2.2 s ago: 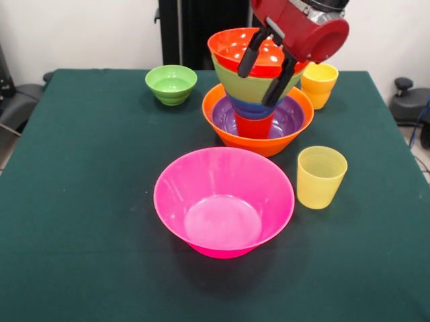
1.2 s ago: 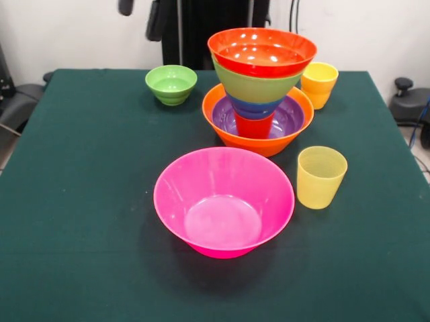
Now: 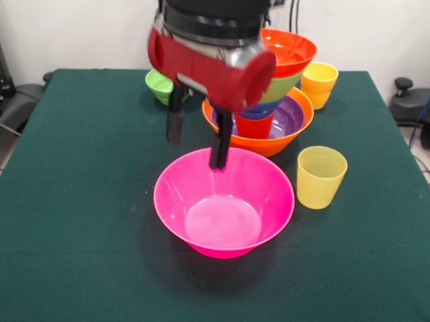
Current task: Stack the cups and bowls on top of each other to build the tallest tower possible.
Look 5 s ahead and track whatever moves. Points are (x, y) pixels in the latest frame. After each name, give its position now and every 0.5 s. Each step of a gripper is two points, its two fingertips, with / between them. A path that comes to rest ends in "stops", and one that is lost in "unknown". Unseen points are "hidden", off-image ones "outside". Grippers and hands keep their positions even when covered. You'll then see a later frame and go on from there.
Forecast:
large pink bowl: (224, 202) (224, 202) (224, 202) (224, 202) (224, 202) (224, 202) (224, 202) (225, 206) (232, 197) (227, 161) (212, 112)
gripper: (210, 163)/(179, 144) (245, 227)/(212, 207) (280, 220)/(247, 201) (296, 204)/(264, 185) (326, 242)/(292, 224) (304, 246)/(276, 227) (282, 248)/(258, 229) (284, 263)/(262, 244) (272, 240)/(272, 240) (264, 198)/(264, 198) (252, 147)/(252, 147)

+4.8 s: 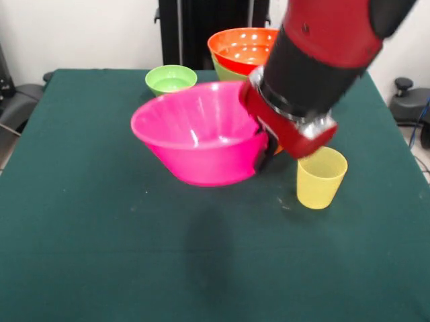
large pink bowl: (207, 133) (218, 82) (219, 38) (227, 12) (257, 3) (269, 5) (284, 6) (279, 5) (276, 4) (275, 4) (272, 6)
gripper: (255, 171)/(255, 171) (253, 110)/(253, 110) (257, 59)/(257, 59) (271, 32)/(271, 32) (302, 4)/(302, 4) (319, 12)/(319, 12) (326, 19)/(326, 19) (319, 15)/(319, 15) (316, 12)/(316, 12) (317, 10)/(317, 10) (308, 23)/(308, 23)

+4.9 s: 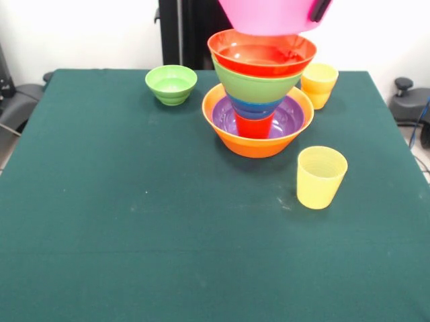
large pink bowl: (273, 5) (268, 9) (263, 11) (262, 12) (259, 17) (257, 26) (254, 35) (248, 33) (243, 32) (241, 33) (234, 37)
red bowl: (261, 59) (261, 59) (261, 59) (261, 59) (261, 59) (261, 59) (260, 58) (253, 54) (249, 54) (247, 55) (241, 61)
large green bowl: (259, 75) (259, 75) (259, 75) (259, 75) (259, 75) (259, 75) (257, 74) (252, 71) (249, 71) (247, 72) (243, 78)
small blue bowl: (255, 101) (255, 101) (255, 101) (255, 101) (255, 101) (255, 101) (255, 100) (251, 99) (250, 98) (249, 98) (247, 103)
gripper: (310, 19)/(310, 19) (299, 31)/(299, 31) (294, 33)/(294, 33) (292, 33)/(292, 33) (290, 37)/(290, 37) (288, 44)/(288, 44) (282, 56)/(282, 56) (275, 55)/(275, 55) (273, 54)/(273, 54) (272, 55)/(272, 55) (275, 62)/(263, 49)

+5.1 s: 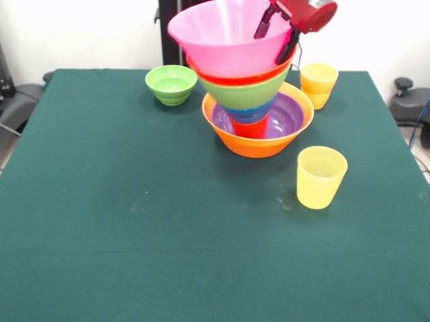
large pink bowl: (232, 38) (224, 55) (220, 62) (220, 63) (228, 64) (230, 68) (224, 72) (224, 73) (228, 69) (228, 60) (226, 69)
red bowl: (240, 62) (234, 76) (232, 82) (232, 82) (237, 83) (236, 87) (232, 89) (232, 91) (234, 88) (230, 82) (227, 89)
large green bowl: (243, 80) (238, 91) (236, 97) (236, 97) (241, 97) (239, 100) (236, 101) (236, 101) (236, 101) (231, 101) (226, 107)
small blue bowl: (247, 105) (244, 112) (243, 115) (243, 115) (245, 116) (244, 117) (241, 117) (241, 118) (242, 117) (242, 114) (239, 115)
gripper: (277, 64)/(261, 47) (277, 65)/(261, 48) (277, 66)/(260, 49) (277, 66)/(261, 50) (286, 64)/(269, 48) (292, 57)/(274, 41) (287, 63)/(269, 47) (288, 68)/(270, 53) (294, 71)/(276, 56) (286, 68)/(285, 67) (282, 67)/(282, 67)

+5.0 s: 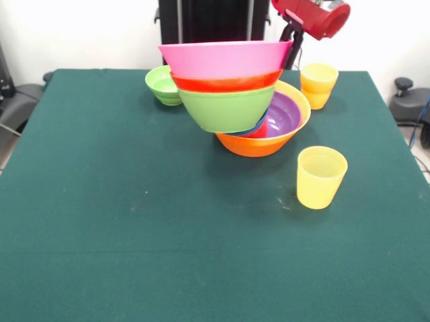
large pink bowl: (226, 69) (222, 69) (224, 67) (239, 63) (247, 62) (235, 62) (230, 57) (235, 40) (252, 26) (265, 26) (270, 34)
red bowl: (227, 89) (224, 89) (227, 87) (243, 84) (251, 83) (238, 83) (233, 77) (235, 60) (245, 42) (257, 40) (263, 51)
large green bowl: (226, 107) (224, 107) (228, 105) (245, 103) (252, 103) (239, 103) (233, 98) (234, 81) (240, 58) (251, 52) (258, 63)
small blue bowl: (239, 115) (238, 115) (241, 115) (249, 117) (254, 117) (247, 116) (244, 113) (245, 104) (248, 90) (255, 83) (257, 86)
red cup: (250, 126) (250, 126) (252, 126) (256, 127) (259, 127) (255, 126) (254, 125) (255, 121) (256, 117) (259, 115) (260, 117)
gripper: (282, 67)/(282, 67) (279, 68)/(279, 68) (279, 64)/(279, 64) (300, 58)/(300, 58) (308, 59)/(308, 59) (294, 60)/(294, 60) (287, 58)/(287, 58) (287, 46)/(287, 46) (287, 43)/(287, 43) (293, 46)/(293, 46) (306, 52)/(306, 52)

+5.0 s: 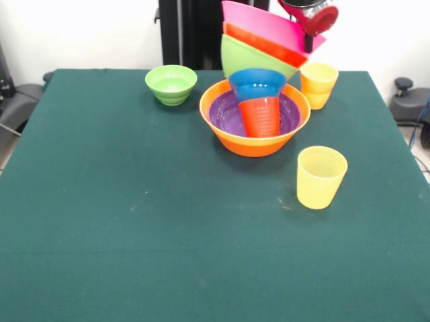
large pink bowl: (270, 34) (277, 33) (270, 34) (251, 35) (225, 39) (216, 41) (214, 41) (220, 41) (222, 41) (226, 41) (237, 40)
red bowl: (263, 51) (269, 50) (263, 52) (248, 55) (228, 58) (221, 58) (219, 58) (225, 58) (226, 58) (229, 58) (239, 57)
large green bowl: (258, 63) (263, 62) (258, 65) (247, 70) (230, 74) (223, 73) (222, 73) (228, 74) (228, 74) (231, 74) (240, 74)
small blue bowl: (257, 86) (260, 86) (256, 87) (249, 89) (239, 90) (236, 89) (236, 90) (240, 93) (240, 93) (243, 93) (249, 93)
gripper: (306, 52)/(306, 52) (314, 50)/(314, 50) (307, 45)/(307, 45) (288, 44)/(288, 44) (257, 45)/(257, 45) (246, 47)/(246, 47) (244, 49)/(244, 49) (252, 54)/(252, 54) (254, 56)/(254, 56) (261, 54)/(261, 54) (274, 46)/(274, 46)

